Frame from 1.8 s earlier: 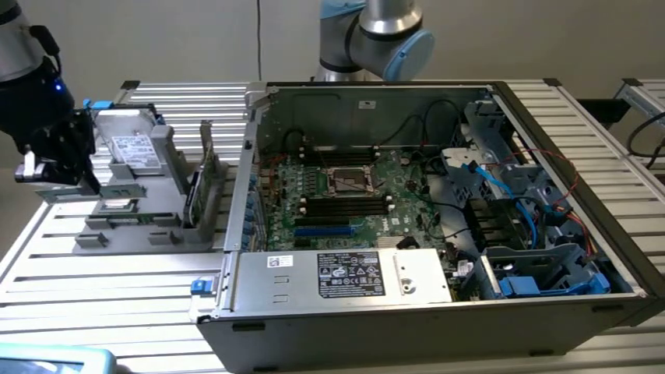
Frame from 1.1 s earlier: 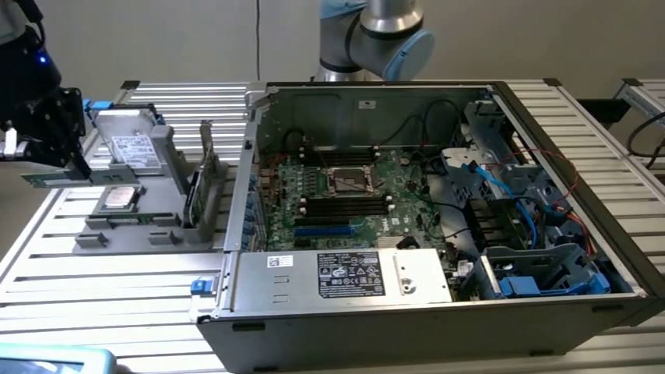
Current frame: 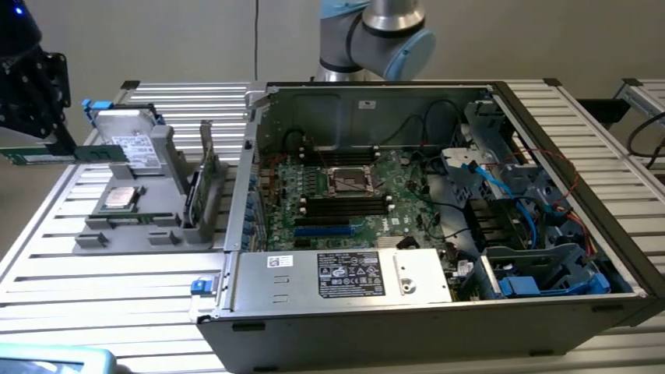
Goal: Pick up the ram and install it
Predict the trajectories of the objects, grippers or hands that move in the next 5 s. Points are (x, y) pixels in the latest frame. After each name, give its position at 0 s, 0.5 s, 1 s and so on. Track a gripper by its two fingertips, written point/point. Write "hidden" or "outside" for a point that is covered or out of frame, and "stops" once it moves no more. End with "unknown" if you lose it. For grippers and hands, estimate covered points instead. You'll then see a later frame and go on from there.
green RAM stick: (61, 155) (67, 150) (77, 147) (88, 144) (109, 143) (129, 141) (150, 140) (171, 140) (192, 140) (215, 139) (237, 138)
gripper: (67, 151)/(65, 153) (71, 146)/(70, 148) (79, 142)/(78, 144) (94, 140)/(93, 142) (114, 138)/(113, 140) (134, 137)/(133, 139) (154, 136)/(153, 138) (175, 136)/(174, 138) (197, 136)/(196, 138) (219, 135)/(218, 137) (241, 134)/(241, 136)

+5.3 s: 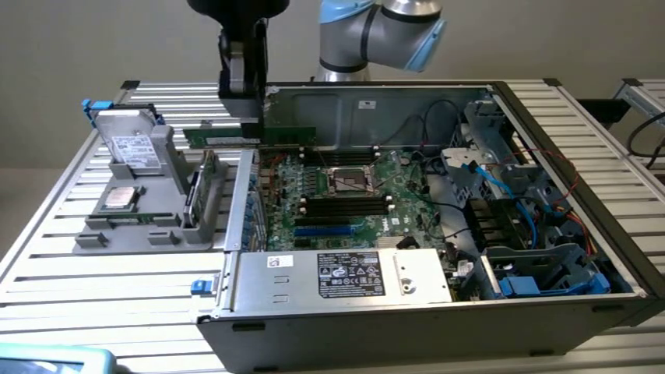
green RAM stick: (249, 137) (272, 135) (294, 134) (317, 132) (335, 131) (347, 130) (358, 129) (370, 128) (376, 127) (370, 126) (362, 126)
gripper: (254, 133)/(254, 135) (277, 131)/(277, 134) (299, 129)/(299, 132) (321, 128)/(321, 130) (342, 126)/(342, 128) (362, 126)/(363, 129) (379, 126)/(379, 128) (382, 125)/(383, 127) (379, 123)/(380, 125) (376, 121)/(376, 123) (364, 122)/(364, 124)

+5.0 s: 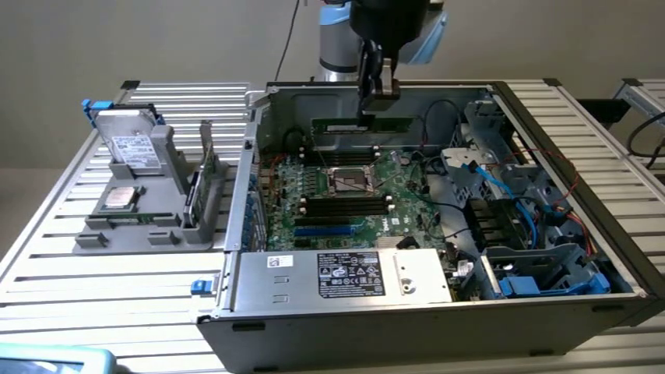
green RAM stick: (362, 126) (351, 129) (345, 133) (346, 138) (354, 143) (356, 143) (356, 143) (356, 143) (354, 145) (352, 150) (351, 155)
gripper: (364, 122)/(364, 124) (351, 124)/(351, 126) (347, 129)/(347, 131) (348, 134)/(348, 136) (358, 139)/(358, 141) (359, 140)/(359, 142) (359, 140)/(359, 142) (359, 140)/(359, 142) (356, 142)/(356, 144) (354, 147)/(354, 148) (354, 151)/(354, 153)

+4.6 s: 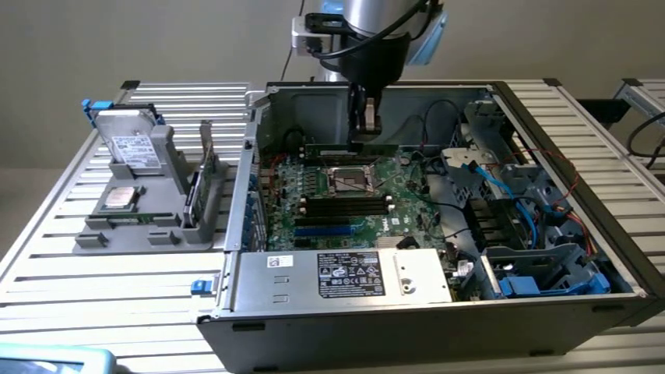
green RAM stick: (351, 151) (350, 156) (350, 163) (349, 172) (348, 176) (348, 176) (348, 178) (347, 181) (347, 185) (348, 188) (348, 191)
gripper: (354, 148)/(354, 149) (353, 152)/(354, 154) (351, 159)/(351, 161) (352, 170)/(352, 172) (351, 174)/(351, 176) (350, 173)/(351, 175) (350, 174)/(350, 176) (349, 179)/(349, 180) (349, 181)/(349, 183) (350, 183)/(350, 185) (351, 189)/(351, 190)

